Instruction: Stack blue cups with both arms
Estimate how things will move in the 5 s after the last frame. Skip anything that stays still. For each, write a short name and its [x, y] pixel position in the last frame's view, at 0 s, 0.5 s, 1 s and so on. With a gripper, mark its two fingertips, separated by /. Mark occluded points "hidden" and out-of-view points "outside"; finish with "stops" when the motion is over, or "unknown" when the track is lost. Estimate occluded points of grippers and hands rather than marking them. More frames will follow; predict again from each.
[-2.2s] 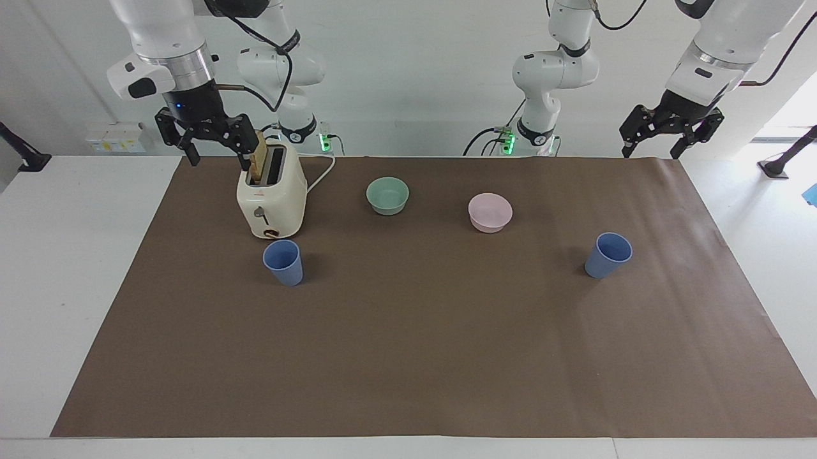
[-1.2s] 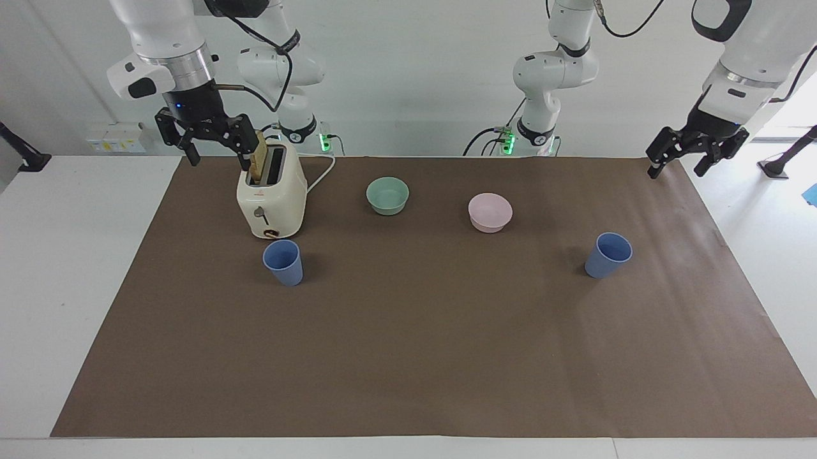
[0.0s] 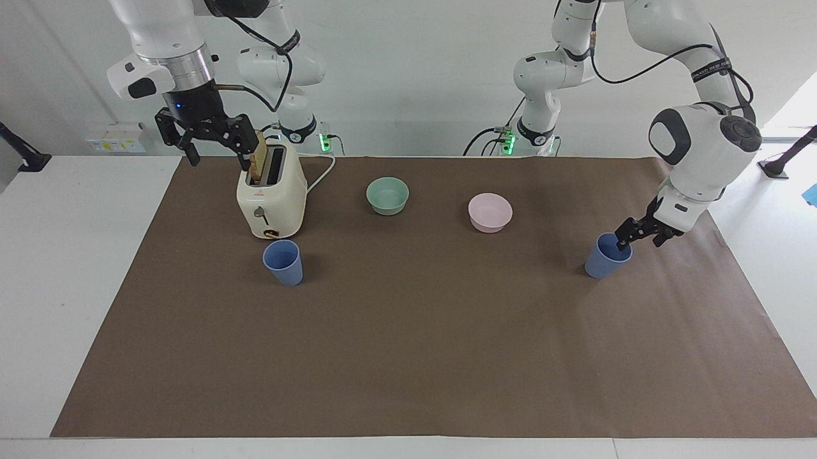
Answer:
blue cup: [609, 255] [609, 255] [611, 255] [611, 256] [542, 251] [474, 254] [447, 260] [446, 263] stops
robot's left gripper: [624, 249]/[657, 244] [616, 250]/[649, 247] [624, 254]/[630, 254] [639, 252]/[641, 251] [556, 242]/[557, 242] [476, 255]/[478, 255] [459, 258]/[461, 258] [460, 261]/[461, 261] [457, 263]/[464, 262] [462, 262]/[497, 257] [534, 243]/[572, 239]
robot's right gripper: [198, 163]/[245, 168] [198, 163]/[245, 168] [198, 163]/[245, 168] [198, 163]/[245, 168] [198, 163]/[245, 168] [198, 163]/[245, 168] [198, 163]/[245, 168] [198, 163]/[245, 168] [196, 163]/[244, 168] [205, 166]/[251, 170] [217, 195]/[261, 198]

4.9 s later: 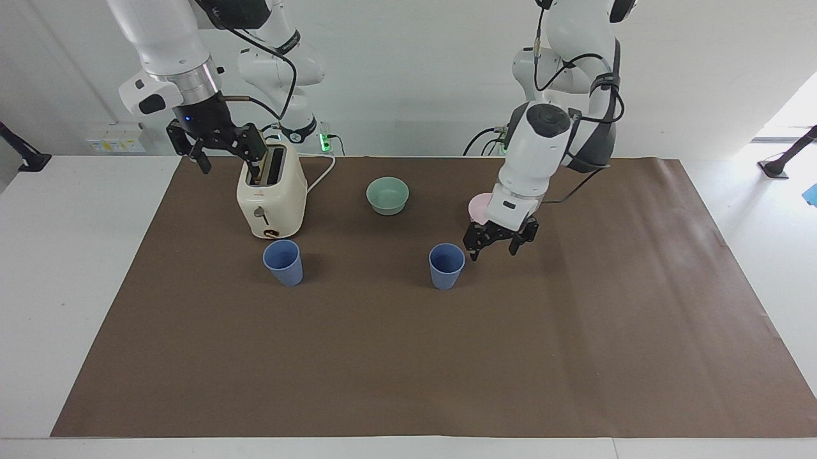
blue cup: [283, 261] [283, 261] [283, 261] [283, 261] [283, 261] [285, 262] [285, 260] [284, 254] [312, 248] [378, 243] [418, 242]
robot's left gripper: [524, 246]/[562, 242] [591, 222]/[633, 222] [617, 184]/[662, 187] [625, 155]/[672, 158] [625, 154]/[671, 156] [622, 150]/[668, 152] stops
robot's right gripper: [215, 190]/[258, 193] [243, 220]/[283, 223] [270, 243]/[309, 245] [284, 255]/[321, 256] [285, 256]/[320, 256] [297, 258]/[311, 258] [299, 259]/[302, 259] [300, 241]/[302, 241] [346, 238]/[348, 238] [398, 232]/[401, 232] [441, 231]/[444, 231]

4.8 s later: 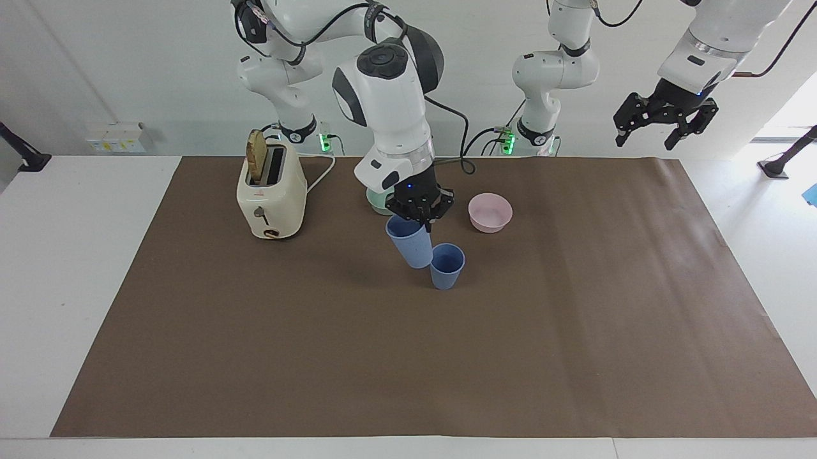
blue cup: [410, 241] [430, 244] [440, 249] [442, 249] [439, 249] [438, 254] [439, 261] [445, 262] stops
robot's right gripper: [425, 230]/[427, 229] [454, 235]/[456, 235] [455, 238]/[458, 237] [457, 238]/[459, 237] [454, 239]/[457, 239] [452, 245]/[454, 245] [450, 249]/[457, 248] [446, 249]/[461, 248] [438, 248]/[465, 246] [385, 228]/[427, 226] [292, 215]/[338, 211]

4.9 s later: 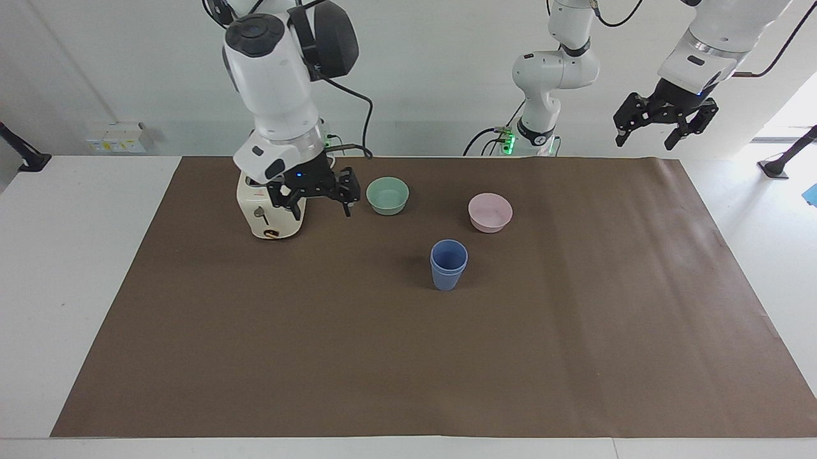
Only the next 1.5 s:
robot's right gripper: [302, 217]/[348, 213] [232, 195]/[282, 192] [211, 170]/[262, 168] [205, 171]/[255, 171]

